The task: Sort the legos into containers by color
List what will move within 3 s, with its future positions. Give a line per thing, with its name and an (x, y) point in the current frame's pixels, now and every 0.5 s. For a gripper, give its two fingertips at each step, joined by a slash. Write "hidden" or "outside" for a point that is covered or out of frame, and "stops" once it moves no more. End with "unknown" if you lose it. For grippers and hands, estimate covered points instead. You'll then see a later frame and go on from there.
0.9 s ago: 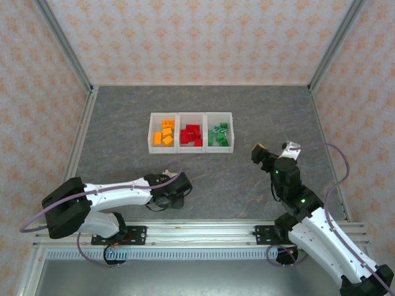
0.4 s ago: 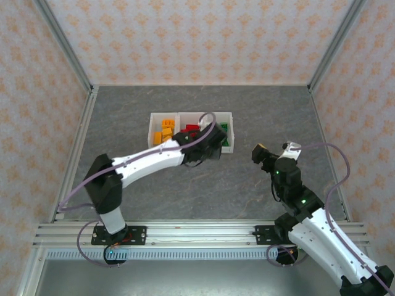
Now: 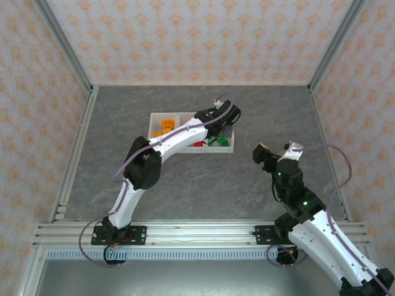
robot's left gripper: (217, 127)/(225, 128) (210, 123)/(227, 125) (187, 116)/(210, 118) (123, 145)/(146, 136) (99, 154)/(120, 141) (105, 147)/(127, 139) (105, 141)/(127, 133)
robot's right gripper: (261, 145)/(282, 153) (261, 146)/(281, 154) (260, 146)/(281, 154) (261, 146)/(282, 154) (281, 148)/(302, 159) (275, 134)/(295, 142) (274, 134)/(294, 142)

